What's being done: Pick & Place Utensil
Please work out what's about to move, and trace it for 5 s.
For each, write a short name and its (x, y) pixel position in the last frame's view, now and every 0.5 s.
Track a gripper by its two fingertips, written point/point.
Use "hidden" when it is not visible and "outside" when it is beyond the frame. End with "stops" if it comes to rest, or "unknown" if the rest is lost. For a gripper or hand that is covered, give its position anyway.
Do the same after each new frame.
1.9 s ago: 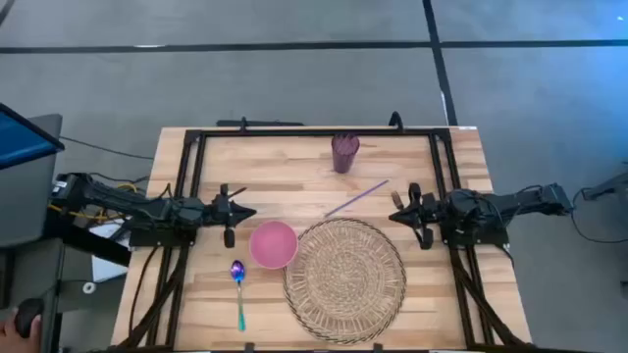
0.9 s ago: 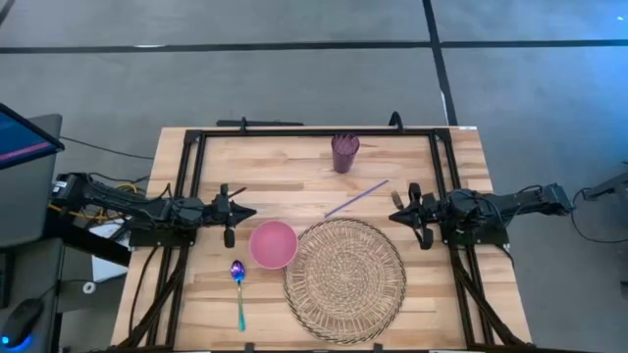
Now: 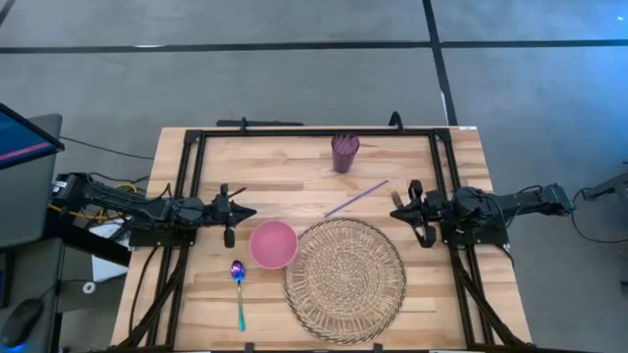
robot's left gripper: (256, 212)/(256, 212) (256, 212)/(256, 212) (257, 210)/(257, 211) (255, 207)/(255, 210) (274, 202)/(274, 210) (283, 261)/(282, 268) (288, 264)/(286, 273) (287, 260)/(286, 272) (283, 257)/(282, 269) (281, 261)/(281, 272) (276, 260)/(276, 268)
robot's right gripper: (390, 214)/(390, 214) (390, 213)/(390, 213) (394, 207)/(394, 207) (394, 196)/(394, 194) (393, 213)/(390, 201) (392, 220)/(389, 208) stops

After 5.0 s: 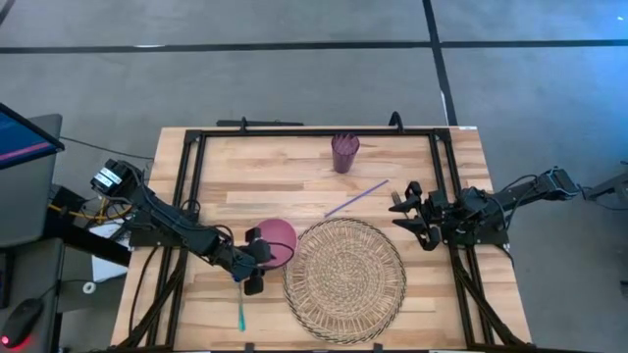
pink bowl: (273, 242) (292, 246) (310, 258) (332, 287) (338, 292) (341, 293) stops
robot's left gripper: (276, 260)/(276, 268) (293, 270)/(293, 270) (307, 279)/(307, 281) (331, 319)/(331, 320) (332, 318)/(331, 319) (333, 315)/(330, 322) (335, 315)/(331, 325) (334, 302)/(330, 314) (318, 272)/(316, 282) (298, 255)/(299, 264) (296, 242)/(297, 251)

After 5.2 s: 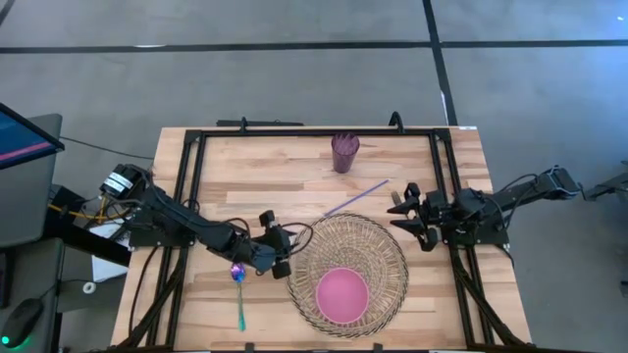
dark metal fork: (408, 219) (408, 219) (408, 219) (408, 219) (408, 219) (404, 222) (395, 231) (380, 260) (371, 295) (364, 302) (360, 301)
robot's left gripper: (297, 234)/(299, 243) (300, 241)/(302, 250) (301, 246)/(302, 255) (301, 246)/(303, 255) (301, 246)/(303, 255) (301, 246)/(303, 255) (302, 247)/(303, 255) (305, 266)/(305, 272) (312, 280)/(312, 280) (317, 289)/(317, 289) (318, 289)/(318, 289)
robot's right gripper: (390, 222)/(387, 212) (366, 235)/(365, 224) (384, 230)/(390, 222) (399, 228)/(406, 222) (404, 225)/(412, 220) (404, 226)/(404, 225) (393, 233)/(394, 232) (382, 264)/(382, 264) (377, 302)/(377, 302) (367, 308)/(367, 308) (364, 305)/(364, 304)

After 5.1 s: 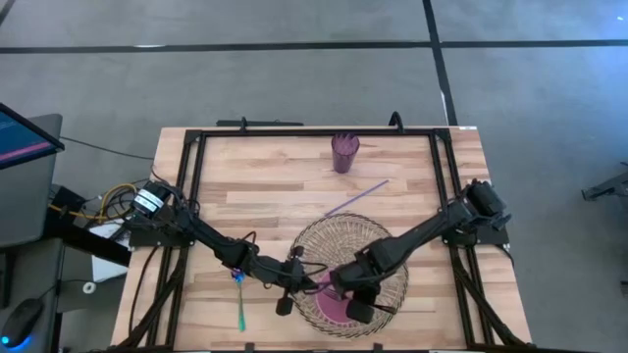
robot's left gripper: (319, 289)/(319, 289) (321, 292)/(321, 293) (322, 289)/(321, 295) (322, 289)/(321, 295) (322, 289)/(321, 295) (324, 286)/(322, 292) (318, 273)/(318, 280) (284, 270)/(287, 276) (234, 293)/(240, 296) (238, 297)/(244, 299) (236, 292)/(241, 294)
robot's right gripper: (363, 304)/(363, 304) (361, 301)/(361, 301) (361, 301)/(361, 300) (360, 302)/(361, 299) (356, 304)/(356, 301) (364, 296)/(363, 293) (368, 280)/(367, 276) (357, 270)/(356, 266) stops

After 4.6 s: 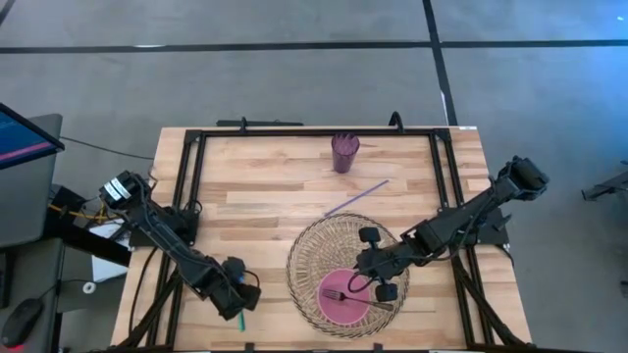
iridescent spoon: (240, 294) (253, 295) (266, 295) (303, 301) (327, 306) (327, 306) (327, 307) (326, 308) (329, 304) stops
robot's left gripper: (237, 295)/(242, 297) (239, 292)/(242, 293) (268, 292)/(268, 292) (308, 302)/(308, 302) (327, 306)/(328, 306) (328, 303)/(328, 303) (328, 308)/(329, 308) (328, 310)/(328, 310) (330, 305)/(330, 304) (326, 307)/(326, 306) (327, 301)/(329, 300)
robot's right gripper: (355, 274)/(354, 270) (354, 274)/(354, 271) (353, 275)/(352, 272) (355, 280)/(354, 276) (355, 287)/(354, 283) (343, 293)/(343, 292) (343, 293)/(343, 293) (340, 291)/(340, 291) (340, 288)/(340, 288) (342, 286)/(342, 286) (337, 289)/(337, 289)

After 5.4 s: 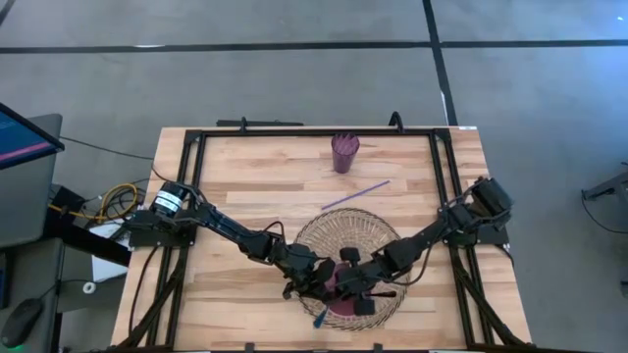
purple cup: (344, 153) (344, 153) (344, 153) (344, 153) (344, 153) (344, 153) (344, 153) hidden hidden hidden (375, 236)
robot's left gripper: (326, 302)/(329, 301) (330, 297)/(332, 296) (334, 284)/(335, 285) (335, 274)/(334, 276) (338, 249)/(338, 251) (315, 208)/(315, 211) (302, 197)/(302, 200) stops
robot's right gripper: (338, 290)/(338, 290) (338, 290)/(338, 290) (338, 289)/(338, 289) (344, 256)/(344, 255) (343, 195)/(346, 187) (340, 169)/(344, 160) (337, 157)/(341, 148) (346, 156)/(346, 155) (363, 177)/(363, 177) (377, 219)/(377, 219) (374, 238)/(374, 238)

